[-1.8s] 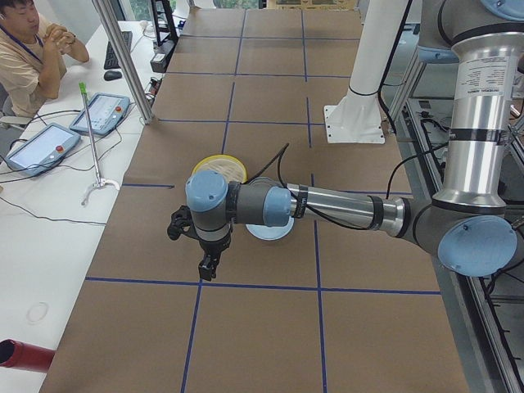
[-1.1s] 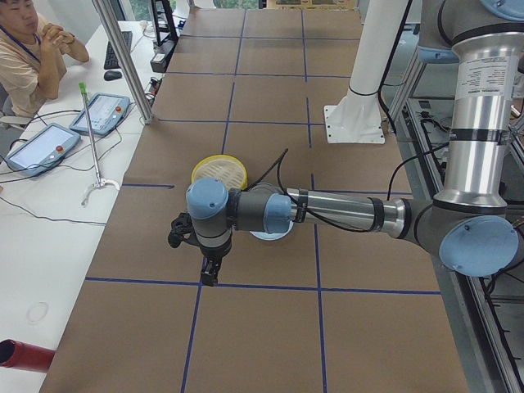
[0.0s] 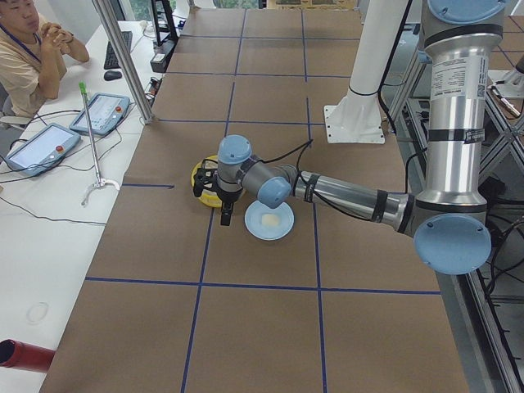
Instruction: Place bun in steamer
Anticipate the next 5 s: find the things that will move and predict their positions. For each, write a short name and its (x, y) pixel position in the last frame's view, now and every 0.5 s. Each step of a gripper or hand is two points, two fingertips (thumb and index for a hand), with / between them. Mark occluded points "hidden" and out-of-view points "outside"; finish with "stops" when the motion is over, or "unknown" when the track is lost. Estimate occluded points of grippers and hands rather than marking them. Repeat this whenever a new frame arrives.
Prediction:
pale cream bun: (270, 220) (270, 220) (270, 220) (270, 220) (270, 220) (270, 220) (269, 217) (256, 197) (241, 173) (233, 172) (226, 172)
robot's left gripper: (225, 224)/(229, 201) (252, 228)/(253, 207) (268, 230)/(268, 210) (270, 231)/(270, 212) (270, 230)/(270, 214) (270, 229)/(270, 215) (269, 225)/(269, 218) (265, 209)/(266, 204) (241, 180)/(242, 175) (221, 174)/(222, 169) (215, 181)/(216, 175)

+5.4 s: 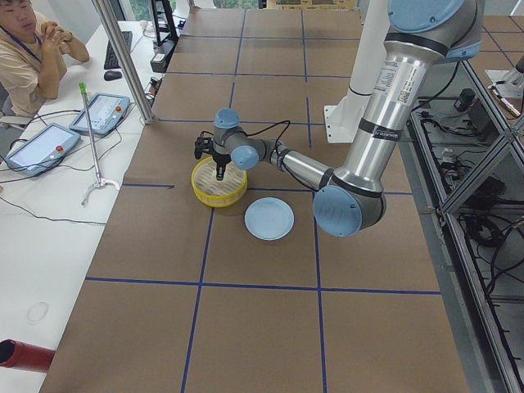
human hand on the left: (49, 22)/(58, 25) (49, 22)/(58, 25) (48, 22)/(56, 25) (45, 23)/(54, 22) (39, 24)/(50, 14) (43, 23)/(54, 18) (49, 21)/(58, 25) stops
robot's left gripper: (220, 181)/(220, 175) (223, 182)/(224, 176) (224, 184)/(225, 178) (224, 186)/(226, 175) (212, 185)/(215, 167) (192, 215)/(202, 195) (193, 280)/(204, 252) (216, 298)/(221, 266) (226, 296)/(229, 265) (230, 295)/(235, 264) (230, 295)/(235, 263)

